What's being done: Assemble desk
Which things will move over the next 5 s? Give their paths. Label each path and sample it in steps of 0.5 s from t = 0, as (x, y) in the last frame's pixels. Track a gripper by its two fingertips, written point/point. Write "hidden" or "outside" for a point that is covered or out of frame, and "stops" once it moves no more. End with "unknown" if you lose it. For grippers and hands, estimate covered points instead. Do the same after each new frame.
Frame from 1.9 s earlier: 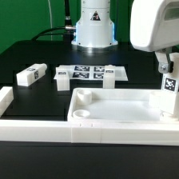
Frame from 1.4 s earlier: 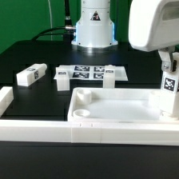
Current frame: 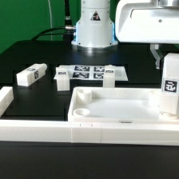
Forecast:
gripper: (165, 68)/outside (165, 68)/outside (156, 68)/outside (159, 70)/outside (163, 72)/outside (164, 73)/outside (169, 71)/(177, 67) (167, 70)/outside (164, 70)/outside (165, 69)/outside (163, 69)/outside

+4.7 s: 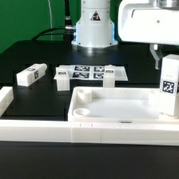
gripper: (165, 69)/outside (158, 68)/outside (155, 68)/outside (159, 69)/outside (163, 71)/outside (167, 71)/outside (171, 70)/outside (169, 70)/outside (165, 70)/outside (163, 69)/outside (163, 69)/(177, 71)

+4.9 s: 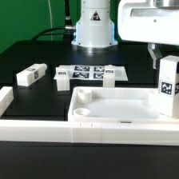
gripper: (163, 69)/(177, 71) (157, 68)/outside (153, 69)/outside (155, 70)/outside (157, 73)/outside (163, 73)/outside (165, 72)/(177, 70) (164, 72)/outside (164, 72)/outside (167, 71)/outside (170, 70)/outside

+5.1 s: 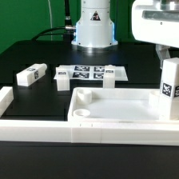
gripper: (168, 70)/outside (160, 69)/outside (158, 71)/outside (161, 73)/outside (163, 75)/outside (170, 73)/outside (169, 72)/outside (166, 72)/outside (166, 71)/outside (168, 71)/outside (160, 69)/outside

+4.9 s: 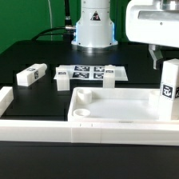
gripper: (163, 70)/outside (157, 70)/outside (158, 72)/outside (160, 74)/outside (162, 75)/outside (168, 74)/outside (166, 73)/outside (164, 72)/outside (167, 71)/outside (168, 71)/outside (158, 70)/outside

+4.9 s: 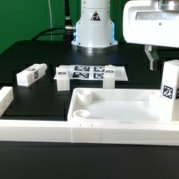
white desk leg: (171, 91) (171, 91) (171, 91) (171, 91) (171, 91) (171, 91) (171, 91) (164, 91) (160, 91) stops
white desk top: (124, 108) (124, 108) (124, 108) (124, 108) (124, 108) (124, 108) (124, 108) (119, 106) (117, 105) stops
gripper: (159, 70)/outside (156, 72)/outside (156, 74)/outside (158, 76)/outside (165, 75)/outside (166, 74)/outside (164, 74)/outside (158, 73)/(175, 74) (152, 71)/(175, 73) (139, 49)/(177, 50) (139, 51)/(177, 51)

